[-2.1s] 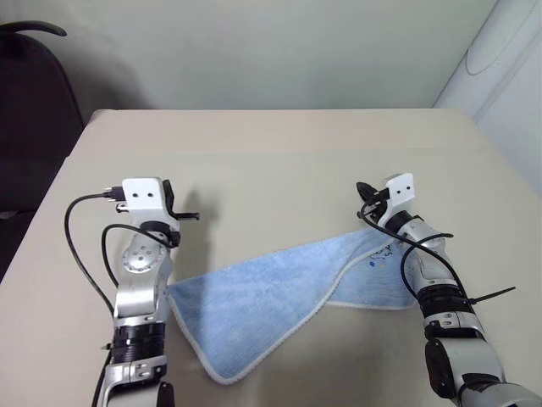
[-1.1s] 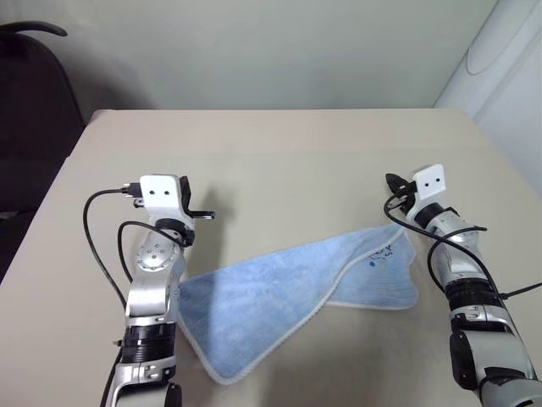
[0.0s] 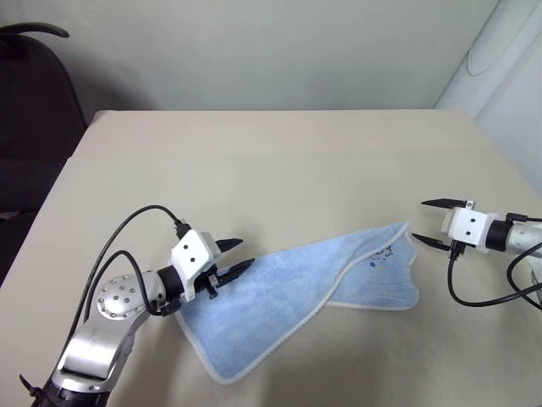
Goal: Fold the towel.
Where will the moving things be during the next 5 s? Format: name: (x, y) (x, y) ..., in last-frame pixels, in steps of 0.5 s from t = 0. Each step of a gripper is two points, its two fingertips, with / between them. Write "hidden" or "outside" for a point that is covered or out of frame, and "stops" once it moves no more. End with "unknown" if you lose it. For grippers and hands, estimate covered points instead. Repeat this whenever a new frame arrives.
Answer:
light blue towel: (290, 288) (290, 288) (290, 288) (290, 289) (290, 289) (290, 290) (290, 290) (292, 283) (304, 227) (317, 136) (310, 231)
left gripper: (243, 240)/(255, 259) (242, 247)/(254, 266) (241, 254)/(252, 274) (244, 293)/(245, 335) (245, 337)/(233, 400) (235, 354)/(219, 404) (234, 356)/(224, 386) (226, 327)/(225, 333) (211, 177)/(213, 182) (194, 114)/(198, 120) (210, 258)/(213, 262)
right gripper: (421, 203)/(411, 234) (410, 211)/(405, 235) (398, 217)/(399, 234) (403, 223)/(405, 230) (406, 227)/(408, 232) (405, 232)/(406, 237) (404, 233)/(406, 237) (409, 223)/(410, 228) (440, 171)/(440, 177) (467, 126)/(465, 132) (430, 232)/(430, 237)

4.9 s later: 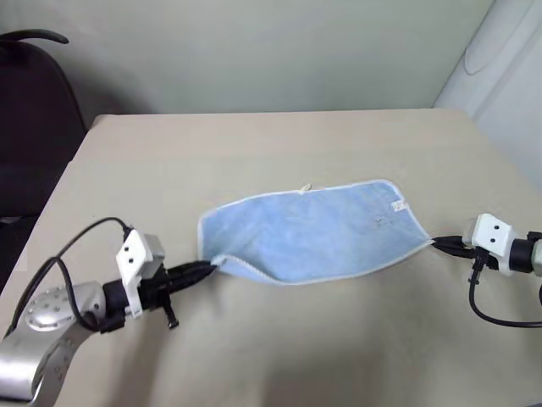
light blue towel: (311, 233) (305, 225) (300, 213) (299, 214) (296, 214) (294, 213) (292, 213) (290, 213) (294, 213) (311, 212) (331, 211)
left gripper: (213, 263)/(216, 267) (196, 241)/(199, 244) (199, 212)/(202, 215) (193, 215)/(214, 224) (165, 210)/(189, 217) (193, 203)/(218, 217) (221, 196)/(246, 216) (244, 190)/(270, 217) (243, 195)/(269, 221) stops
right gripper: (432, 239)/(432, 244) (423, 203)/(423, 209) (400, 177)/(401, 181) (401, 177)/(395, 190) (440, 171)/(420, 171) (420, 176)/(411, 186) (400, 180)/(401, 200) (379, 183)/(390, 211) (374, 194)/(381, 208) (386, 193)/(390, 201) (390, 181)/(392, 186)

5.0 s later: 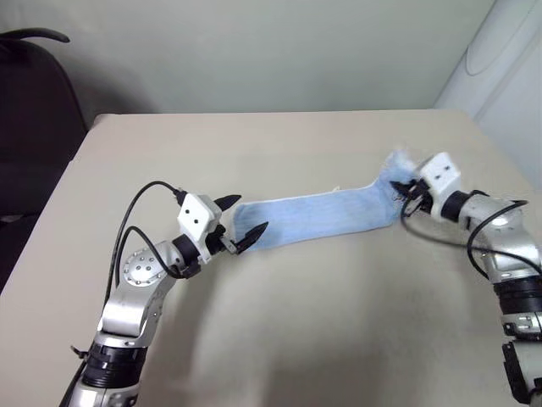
light blue towel: (331, 211) (312, 218) (313, 218) (310, 219) (307, 219) (311, 220) (313, 220) (290, 217) (290, 211) (302, 215) (306, 217)
left gripper: (242, 196)/(269, 221) (243, 199)/(271, 225) (243, 200)/(271, 224) (210, 219)/(236, 226) (226, 252)/(225, 257) (250, 231)/(245, 239) (245, 237)/(243, 242) (213, 222)/(212, 228) (245, 169)/(243, 176) (316, 199)/(314, 204) (314, 186)/(309, 192)
right gripper: (390, 181)/(392, 186) (340, 219)/(346, 231) (347, 208)/(337, 242) (347, 209)/(342, 218) (340, 205)/(335, 209) (339, 173)/(335, 176) (345, 166)/(340, 170) (345, 167)/(340, 171) (351, 168)/(347, 171) (374, 167)/(369, 169) (364, 170)/(362, 173)

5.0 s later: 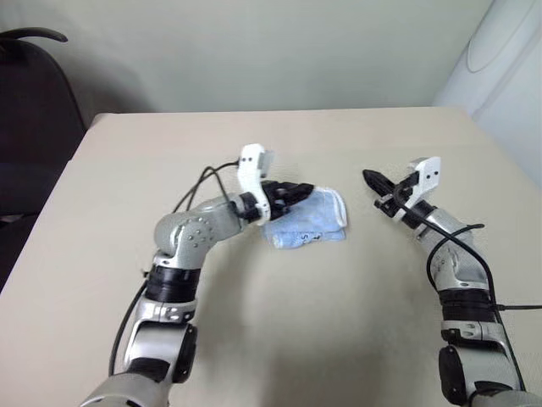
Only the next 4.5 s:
light blue towel: (306, 217) (310, 218) (308, 217) (305, 217) (301, 217) (345, 198) (420, 167) (480, 203) stops
left gripper: (314, 186)/(309, 192) (287, 217)/(285, 221) (242, 199)/(240, 204) (238, 207)/(235, 212) (241, 211)/(238, 216) (243, 213)/(241, 218) (246, 214)/(244, 219) (260, 210)/(257, 216) (255, 220)/(252, 226) (216, 208)/(214, 214)
right gripper: (364, 170)/(362, 173) (321, 217)/(318, 220) (358, 200)/(347, 205) (337, 206)/(332, 210) (312, 213)/(315, 218) (355, 197)/(359, 202) (435, 167)/(439, 174) (486, 215)/(485, 226) (518, 200)/(517, 222) (412, 183)/(382, 191)

